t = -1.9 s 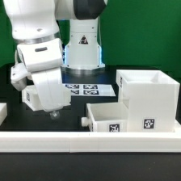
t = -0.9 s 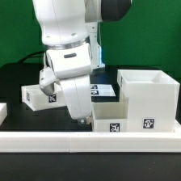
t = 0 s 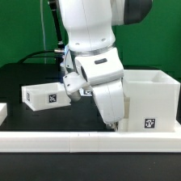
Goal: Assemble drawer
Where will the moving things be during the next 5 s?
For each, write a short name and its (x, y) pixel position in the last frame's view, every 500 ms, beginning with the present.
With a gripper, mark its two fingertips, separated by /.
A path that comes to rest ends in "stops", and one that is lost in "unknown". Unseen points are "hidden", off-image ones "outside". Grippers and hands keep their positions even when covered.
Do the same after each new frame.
white drawer with knob: (133, 120) (140, 120) stops
gripper: (109, 125)/(101, 110) (115, 127)/(108, 111) (91, 114)/(85, 99) (66, 85)/(66, 76) (62, 85)/(63, 77) (36, 68)/(48, 64) (33, 70)/(52, 65) (44, 79)/(66, 75) (45, 86)/(65, 81) (48, 96)/(68, 91) (53, 96)/(64, 94)

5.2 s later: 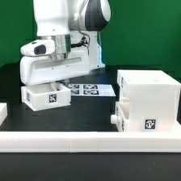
white drawer with knob: (46, 96) (48, 95) (58, 89) (64, 88) (68, 86) (72, 83) (87, 92) (89, 94) (96, 99) (99, 102) (101, 102)
gripper: (57, 95)/(60, 95) (58, 95)/(59, 95) (70, 86)/(71, 86) (72, 85)/(73, 84) (68, 81)/(69, 80) (67, 81)/(67, 81) (77, 88)/(77, 88) (77, 91)/(77, 90) (84, 95)/(83, 94) (85, 98)/(85, 98) (87, 98)/(87, 98)

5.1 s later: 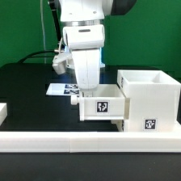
white drawer with knob: (101, 102) (101, 103) (102, 102) (104, 101) (106, 103) stops
gripper: (87, 99)/(87, 98) (88, 99)/(88, 98) (88, 100)/(88, 99) (89, 96)/(88, 96) (92, 99)/(92, 99) (92, 100)/(92, 99) (89, 100)/(89, 99) (96, 100)/(96, 100) (96, 101)/(96, 100) (93, 100)/(93, 99) (97, 100)/(97, 99)

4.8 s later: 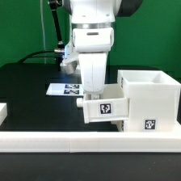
white drawer with knob: (105, 103) (105, 104) (109, 104) (109, 104) (109, 104) (109, 104) (112, 104) stops
gripper: (94, 100)/(94, 99) (94, 100)/(94, 100) (97, 101)/(97, 100) (98, 101)/(98, 100) (98, 101)/(98, 100) (97, 101)/(97, 100) (100, 100)/(100, 100) (99, 100)/(99, 100) (99, 100)/(99, 100) (102, 99)/(101, 94) (91, 81)/(89, 73)

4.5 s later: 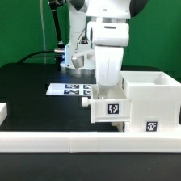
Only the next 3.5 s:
white drawer with knob: (112, 103) (112, 103) (112, 103) (115, 103) (132, 104) (132, 104) (141, 102) (141, 102)
gripper: (102, 99)/(101, 94) (91, 81)/(89, 73) (65, 86)/(62, 77) (77, 106)/(74, 94) (99, 103)/(94, 92) (104, 104)/(99, 93) (114, 101)/(108, 89) (109, 101)/(102, 88)

